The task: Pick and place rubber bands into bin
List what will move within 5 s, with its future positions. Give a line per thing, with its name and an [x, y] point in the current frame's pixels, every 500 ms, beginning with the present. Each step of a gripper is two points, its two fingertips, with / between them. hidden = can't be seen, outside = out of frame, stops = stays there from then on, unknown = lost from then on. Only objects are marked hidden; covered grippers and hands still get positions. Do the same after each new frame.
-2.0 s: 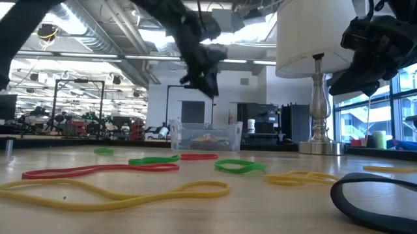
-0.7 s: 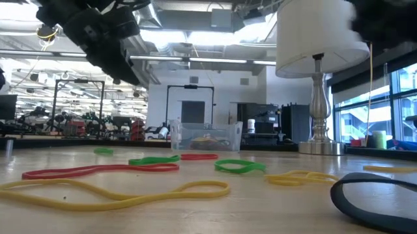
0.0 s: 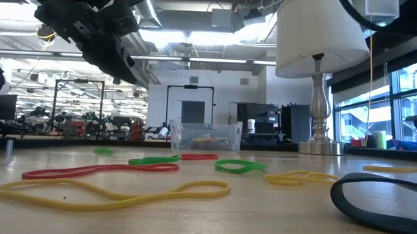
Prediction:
green rubber band: hidden hidden hidden [195, 75] [199, 104] [206, 121] [208, 128] [207, 134] [207, 139] stops
robot's left gripper: [134, 82]/[134, 82] [133, 81]/[133, 81] [143, 75]/[143, 75] [149, 73]/[149, 73] [154, 73]/[154, 73] [154, 74]/[154, 74] [152, 73]/[151, 72] [150, 77]/[147, 73] [186, 84]/[189, 83] [194, 142]/[199, 143] [187, 158]/[188, 158]
robot's right gripper: outside outside [353, 101]/[353, 101] [207, 65]/[207, 65] [203, 109]/[204, 109] [203, 114]/[209, 114] [218, 77]/[222, 79] [294, 86]/[294, 86] [356, 108]/[356, 108] [365, 101]/[365, 101] [365, 97]/[364, 97]

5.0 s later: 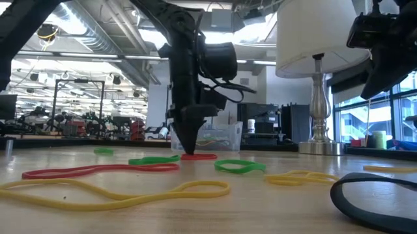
red rubber band: [199, 157] [194, 95] [197, 108] [197, 141] [201, 142] stops
robot's left gripper: [187, 158]/[188, 158] [205, 74]/[205, 74] [199, 86]/[199, 86] [186, 126]/[187, 126] [174, 103]/[177, 103] [130, 119]/[133, 120] [119, 112]/[124, 112] [116, 108]/[126, 108] [116, 105]/[124, 106] [120, 104]/[123, 104] [117, 103]/[118, 103]
robot's right gripper: [365, 97]/[364, 97] [351, 92]/[351, 93] [323, 79]/[323, 79] [316, 87]/[316, 88] [314, 89]/[314, 90] [314, 89]/[315, 90] [314, 89]/[314, 90] [314, 89]/[314, 90] [329, 89]/[329, 89] outside outside

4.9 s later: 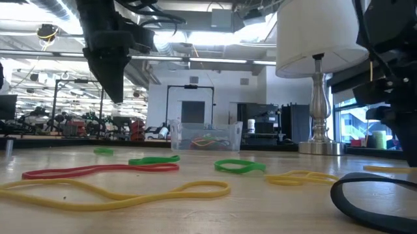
yellow rubber band: [392, 169] [390, 152] [246, 60] [217, 100] [214, 129] [212, 137] [207, 141] stops
green rubber band: [104, 151] [104, 151] [104, 151] [104, 151] [104, 151] [104, 151] [104, 151] [107, 151] [110, 152] stops
robot's left gripper: [117, 103]/[119, 103] [120, 102]/[118, 102] [110, 123]/[104, 122] [110, 95]/[106, 93] [108, 93]/[107, 91] [108, 95]/[107, 93] [100, 110]/[105, 108] [99, 137]/[105, 140] [97, 154]/[98, 154] [173, 91]/[173, 91] [145, 100]/[149, 100]
robot's right gripper: outside [364, 141]/[364, 141] [250, 44]/[250, 44] [203, 71]/[203, 71] [216, 119]/[218, 120] [221, 105]/[228, 106] [250, 76]/[253, 78] [348, 95]/[349, 97] [357, 84]/[357, 85] [372, 93]/[372, 94] [375, 107]/[374, 107]

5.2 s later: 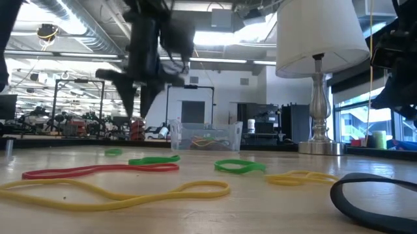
green rubber band: [113, 152] [113, 152] [111, 152] [118, 147] [136, 134] [154, 121] [166, 124] [177, 129] [186, 137] [186, 142] [186, 142]
robot's left gripper: [130, 117]/[141, 119] [106, 138]/[116, 143] [93, 156]/[98, 158] [98, 136]/[106, 138] [102, 156]/[110, 158] [136, 131]/[136, 131] [201, 87]/[201, 87] [192, 123]/[193, 123] [190, 108]/[196, 106] [235, 84]/[236, 83] [241, 84]/[241, 84]
robot's right gripper: [375, 106]/[374, 107] [374, 103]/[373, 104] [374, 101]/[373, 103] [374, 102]/[373, 103] [374, 102]/[374, 103] [374, 102]/[374, 103] [373, 103]/[373, 104] [357, 98]/[357, 99] [350, 97]/[350, 98] [352, 96]/[352, 97] [347, 94]/[347, 94]

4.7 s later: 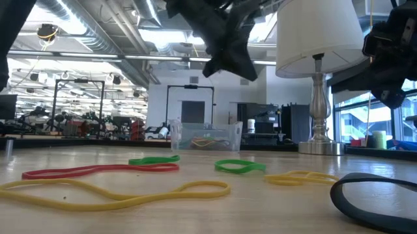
green rubber band: [240, 166] [240, 166] [240, 166] [240, 166] [240, 166] [244, 157] [232, 89] [214, 97] [217, 122] [224, 141] [222, 142]
robot's left gripper: [255, 78]/[255, 78] [212, 74]/[212, 74] [148, 55]/[148, 55] [128, 48]/[128, 48] [122, 53]/[122, 53] [122, 54]/[122, 54] [135, 50]/[135, 50] [142, 57]/[142, 57] [143, 59]/[143, 59] [143, 58]/[143, 58] [141, 58]/[140, 56]
robot's right gripper: [348, 88]/[348, 88] [338, 88]/[338, 88] [295, 84]/[295, 84] [232, 139]/[240, 141] [251, 164]/[255, 164] [255, 166]/[255, 166] [230, 71]/[230, 71] [210, 79]/[210, 79] [221, 120]/[223, 120] [226, 119]/[231, 118] [215, 77]/[216, 77]

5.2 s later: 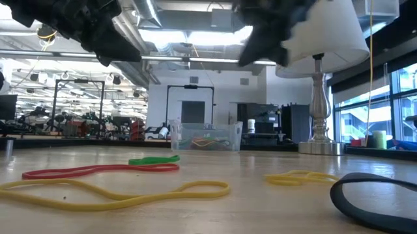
long red rubber band: [100, 171] [100, 171] [100, 171] [100, 171] [133, 147] [188, 106] [204, 102] [200, 124] [199, 135] [199, 137] [199, 140]
robot's left gripper: [141, 59]/[139, 55] [144, 69]/[143, 65] [110, 115]/[110, 111] [87, 171]/[86, 174] [88, 159]/[88, 159] [181, 66]/[181, 66] [213, 72]/[213, 72] [198, 107]/[198, 107] [189, 136]/[191, 136] [204, 100]/[208, 99] [228, 99]/[229, 98]
robot's right gripper: [233, 64]/[233, 65] [306, 81]/[306, 81] [345, 91]/[345, 92] [360, 98]/[359, 99] [363, 98]/[362, 98] [359, 98]/[358, 99] [343, 98]/[343, 99] [322, 97]/[322, 98] [317, 99]/[318, 100] [317, 99]/[317, 99] [329, 100]/[329, 100]

